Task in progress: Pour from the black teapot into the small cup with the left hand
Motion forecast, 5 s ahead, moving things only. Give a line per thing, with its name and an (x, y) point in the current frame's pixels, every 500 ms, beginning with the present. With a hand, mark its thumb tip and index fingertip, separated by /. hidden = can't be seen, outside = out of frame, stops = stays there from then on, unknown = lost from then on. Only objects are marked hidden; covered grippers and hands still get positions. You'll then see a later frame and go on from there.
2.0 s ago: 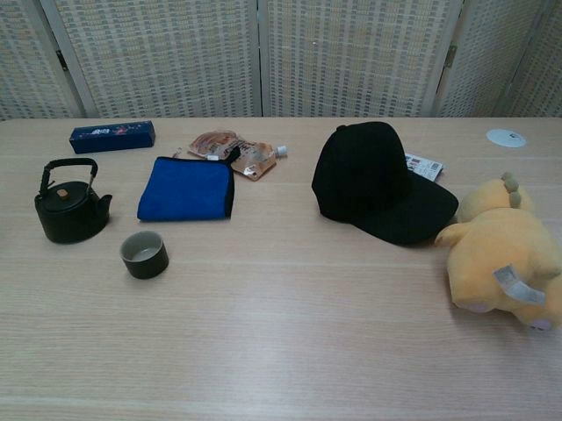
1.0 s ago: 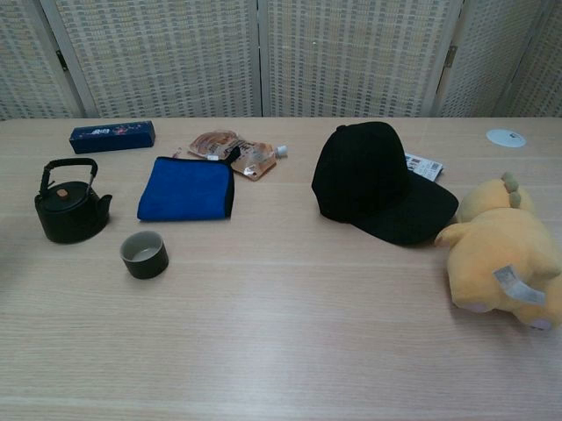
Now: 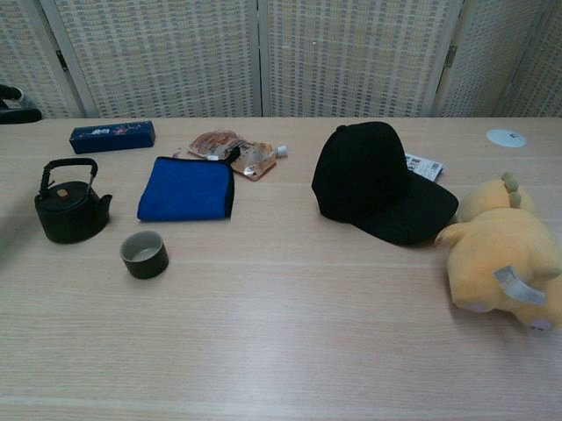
left robot hand: (40, 115)/(33, 109) (60, 127)/(50, 134) (80, 138)/(64, 154) (94, 149)/(73, 168) (99, 146)/(76, 172) (86, 135)/(63, 161) (42, 146)/(27, 171) (42, 156)/(39, 175) (62, 171)/(54, 190) (77, 183)/(66, 199) (71, 194)/(55, 209)

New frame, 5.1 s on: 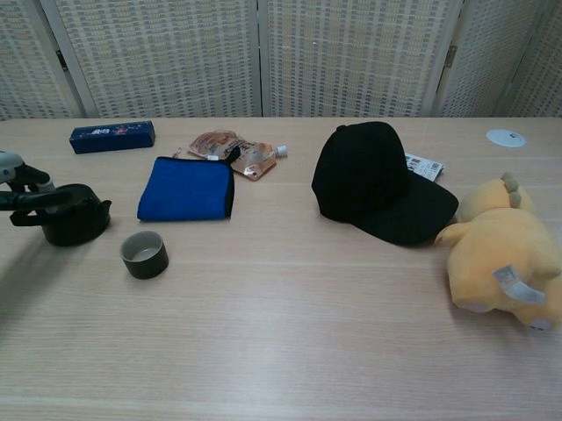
black teapot: (69, 215) (69, 215) (69, 217) (69, 218) (65, 224) (61, 227) (57, 230) (48, 222) (44, 200) (47, 192) (55, 191)
left robot hand: (70, 196)/(53, 211) (73, 203)/(54, 219) (74, 210)/(48, 231) (77, 225)/(53, 244) (76, 225)/(40, 254) (76, 206)/(18, 238) (79, 177)/(12, 209) (80, 162)/(6, 182) (74, 134)/(5, 151) (73, 137)/(13, 140) (76, 141)/(21, 141)

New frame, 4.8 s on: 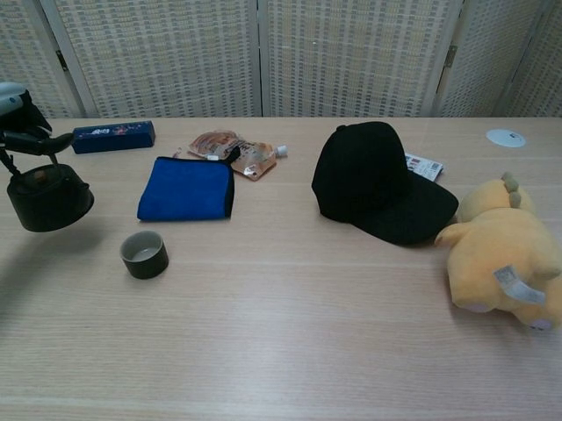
black teapot: (49, 192) (65, 189) (61, 192) (54, 191) (60, 193) (74, 197) (85, 201) (90, 201) (93, 199) (88, 197) (84, 193)
left robot hand: (73, 137)/(16, 140) (82, 148)/(30, 143) (86, 149)/(34, 142) (87, 153)/(36, 145) (97, 160)/(45, 150) (115, 171)/(64, 160) (129, 182)/(81, 172) (136, 188)/(90, 179) (140, 192)/(94, 184) (137, 193)/(90, 185) (134, 191)/(88, 184)

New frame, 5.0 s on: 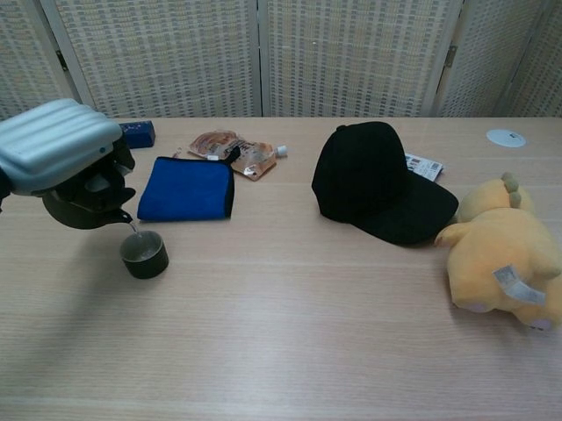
black teapot: (84, 193) (83, 191) (83, 190) (86, 194) (91, 199) (94, 192) (86, 180) (81, 184) (78, 188) (72, 195) (64, 206)
left robot hand: (134, 191)/(88, 184) (134, 192)/(88, 185) (134, 193)/(88, 186) (137, 193)/(90, 186) (139, 191)/(91, 184) (130, 167)/(79, 160) (113, 140)/(59, 135) (104, 139)/(50, 134) (94, 130)/(42, 136) (85, 120)/(35, 149) (82, 133)/(34, 166)

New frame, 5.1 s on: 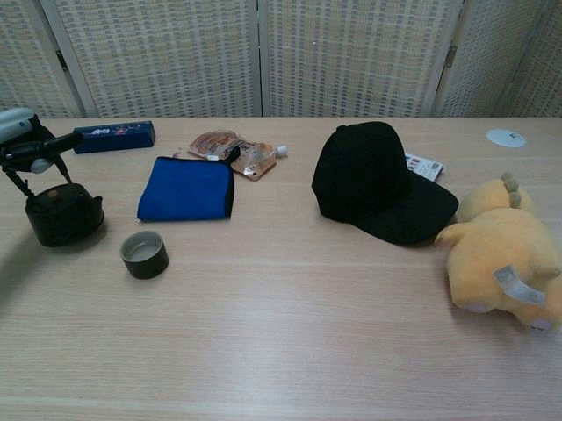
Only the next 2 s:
black teapot: (62, 209) (61, 215) (56, 220) stops
left robot hand: (82, 137)/(33, 169) (81, 149)/(34, 180) (81, 159)/(45, 190) (65, 158)/(54, 161) outside

